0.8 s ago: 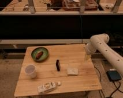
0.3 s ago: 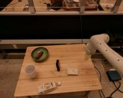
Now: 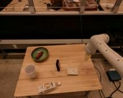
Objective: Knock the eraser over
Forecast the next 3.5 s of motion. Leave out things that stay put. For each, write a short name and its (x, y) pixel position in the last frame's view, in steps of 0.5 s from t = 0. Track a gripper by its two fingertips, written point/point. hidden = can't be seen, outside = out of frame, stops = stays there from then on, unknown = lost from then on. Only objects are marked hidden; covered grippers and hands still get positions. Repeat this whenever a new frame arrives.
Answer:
robot's right gripper: (85, 59)/(82, 49) (84, 59)/(82, 49) (83, 59)/(81, 51) (81, 59)/(79, 53) (76, 58)/(75, 57) (74, 60)/(73, 59) (67, 62)/(66, 60) (63, 63)/(62, 62)

